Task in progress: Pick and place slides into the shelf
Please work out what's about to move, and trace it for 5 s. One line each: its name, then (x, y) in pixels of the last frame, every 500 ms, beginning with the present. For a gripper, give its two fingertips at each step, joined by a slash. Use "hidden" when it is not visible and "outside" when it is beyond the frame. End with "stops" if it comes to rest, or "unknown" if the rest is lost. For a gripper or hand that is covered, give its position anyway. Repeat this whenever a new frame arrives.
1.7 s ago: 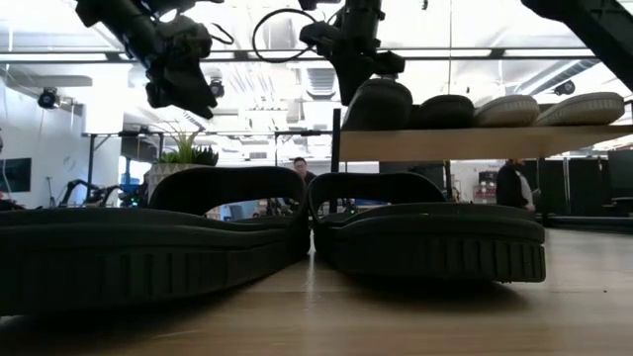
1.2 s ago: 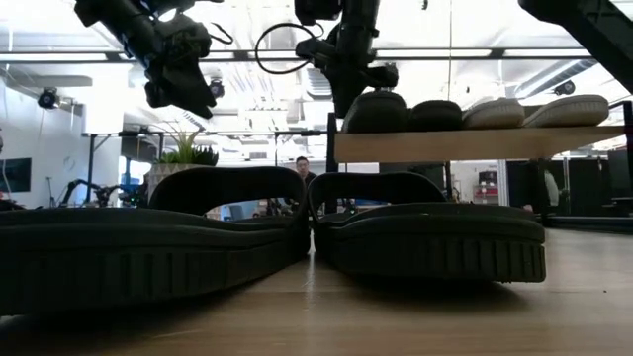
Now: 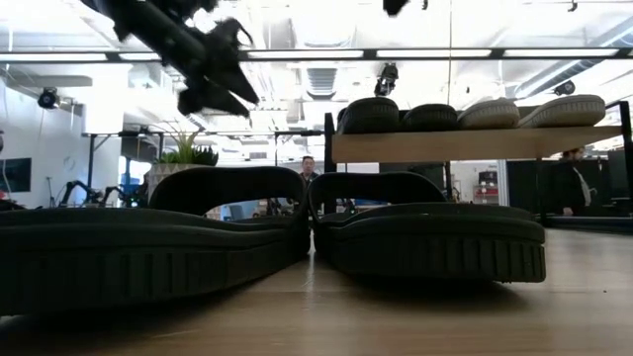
black slide sandal: (369, 116) (369, 116) (370, 116) (372, 114) (377, 109) (384, 102) (384, 106) stops
robot's left gripper: (250, 117)/(257, 107) (299, 154)/(308, 142) (323, 140)/(329, 125) (328, 147)/(334, 131) (330, 145)/(337, 128) (333, 142)/(339, 124) (334, 141)/(340, 123) (334, 141)/(340, 123) (333, 136)/(339, 118) (333, 132)/(339, 114) (329, 130)/(334, 112)
robot's right gripper: (388, 21)/(391, 24) (382, 24)/(385, 26) (383, 50)/(386, 51) (386, 75)/(389, 76) (376, 102)/(379, 103) (365, 108)/(367, 109) (381, 86)/(384, 89) (408, 72)/(411, 75) (398, 115)/(400, 116) (394, 113)/(396, 113) (387, 32)/(389, 35)

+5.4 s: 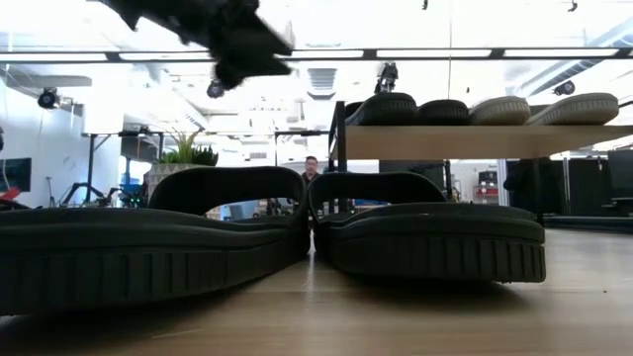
black slide sandal: (427, 229) (427, 229) (427, 229) (427, 229) (427, 229) (412, 198) (445, 124) (547, 130) (530, 79) (550, 117) (570, 155)
robot's left gripper: (287, 74)/(288, 59) (200, 95)/(201, 82) (114, 100)/(105, 88) (86, 146)/(73, 147) (86, 147)/(73, 148) (87, 140)/(74, 139) (96, 138)/(85, 138) (94, 140)/(83, 141) (98, 138)/(88, 139) (97, 134)/(87, 135) (93, 133)/(83, 133)
robot's right gripper: outside outside/(491, 5) (450, 39)/(466, 78) (385, 178)/(408, 159) (345, 210)/(363, 187) (352, 211)/(356, 204) (414, 174)/(414, 174) (521, 126)/(521, 126) (457, 20)/(458, 21) (517, 129)/(517, 129) (567, 162)/(567, 162)

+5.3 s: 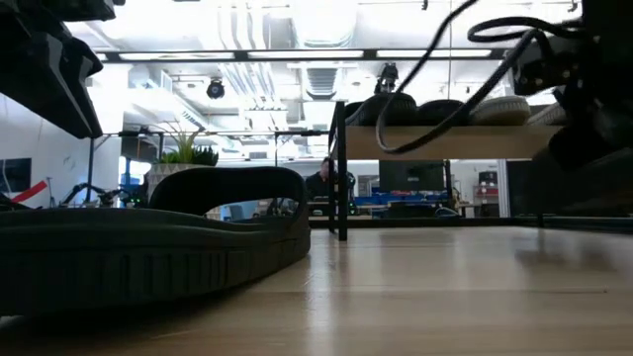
black slide sandal: (582, 178) (586, 198) (587, 211) stops
robot's left gripper: (97, 135)/(87, 134) (110, 138)/(103, 137) (119, 140)/(115, 140) (120, 140)/(114, 141) (117, 142)/(109, 143) (98, 150)/(89, 151) (85, 138)/(74, 137) (63, 128)/(47, 124) (28, 126)/(4, 119) outside outside
robot's right gripper: (566, 171)/(566, 171) (590, 204)/(587, 199) (599, 203)/(587, 182) outside outside outside outside/(76, 38) (108, 127)/(132, 171) (195, 27)/(229, 63) outside outside

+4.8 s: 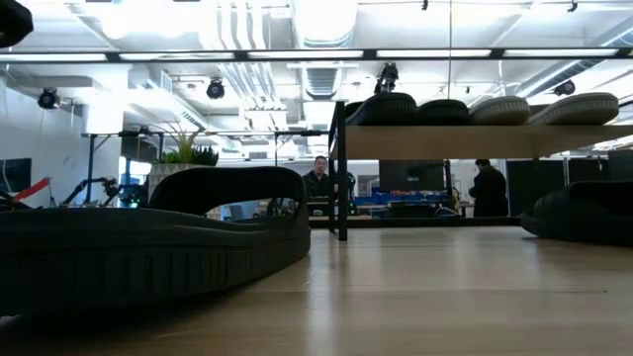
black slide sandal: (154, 243) (154, 243) (154, 243) (164, 233) (201, 230) (245, 208) (432, 91) (521, 142) (557, 203) (554, 216) (553, 225)
robot's right gripper: outside (134, 83)/(151, 113) (163, 162)/(181, 187) (197, 194)/(215, 216) (211, 195)/(221, 207) (210, 184)/(211, 185) (359, 110)/(360, 111) (459, 155)/(460, 156) (493, 218)/(494, 218) (483, 225)/(502, 224) (477, 201)/(527, 200)

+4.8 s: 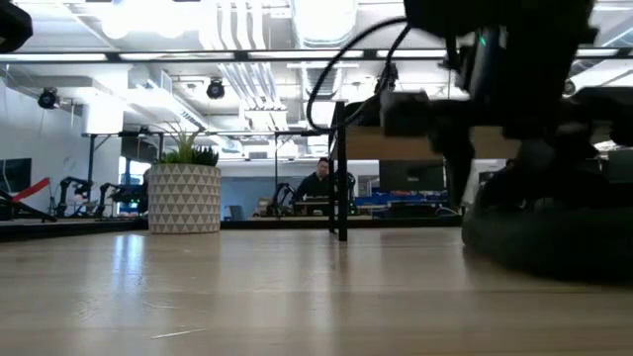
robot's right gripper: (452, 210)/(495, 213) (503, 193)/(560, 187) outside (426, 262)/(426, 262) (534, 205)/(534, 205) (523, 276)/(523, 276) outside outside outside outside outside

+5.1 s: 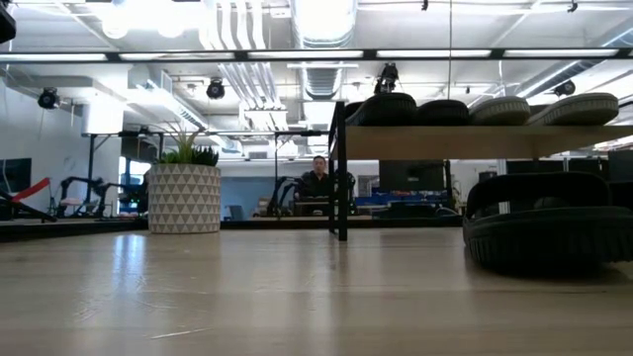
black slide sandal: (550, 222) (550, 222) (550, 222) (550, 222) (550, 222) (548, 222) (546, 222) (544, 222) (532, 220) (519, 218) (512, 217)
robot's right gripper: outside outside outside outside (546, 305)/(546, 305) (621, 273)/(621, 273) outside outside outside (595, 234)/(595, 234) (622, 208)/(622, 208)

